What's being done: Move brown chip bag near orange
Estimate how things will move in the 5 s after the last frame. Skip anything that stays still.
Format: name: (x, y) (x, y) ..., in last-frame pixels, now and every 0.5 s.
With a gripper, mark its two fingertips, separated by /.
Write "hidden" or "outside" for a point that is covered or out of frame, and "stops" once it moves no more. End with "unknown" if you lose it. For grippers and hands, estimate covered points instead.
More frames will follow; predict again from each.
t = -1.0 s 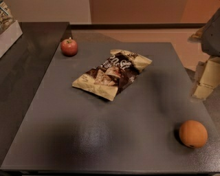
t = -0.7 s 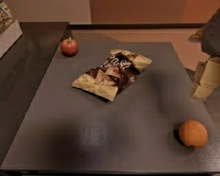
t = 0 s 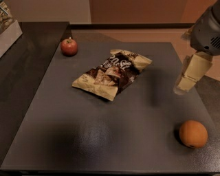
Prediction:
brown chip bag: (112, 74) (112, 74) (112, 74) (112, 74) (112, 74) (112, 74) (113, 73) (118, 73) (126, 71) (138, 74) (146, 79)
robot gripper: (179, 92)/(183, 37) (162, 83)/(174, 38) (148, 76)/(163, 38) (140, 72)/(153, 39) (134, 72)/(146, 41) (132, 73)/(141, 46) (134, 70)/(139, 55) (140, 66)/(142, 61) (150, 63)/(151, 57) (163, 65)/(164, 58) (174, 70)/(175, 63)

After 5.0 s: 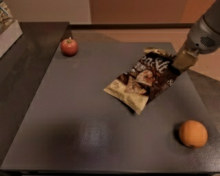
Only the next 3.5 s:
brown chip bag: (146, 79) (149, 85) (154, 89) (159, 92) (164, 94) (167, 95) (167, 96) (167, 97)
robot gripper: (174, 70)/(175, 63) (179, 79)/(180, 71) (185, 87)/(186, 78) (191, 91)/(192, 83) (197, 93)/(198, 84) (200, 94)/(201, 85) (197, 98)/(204, 79) (194, 102)/(207, 72)

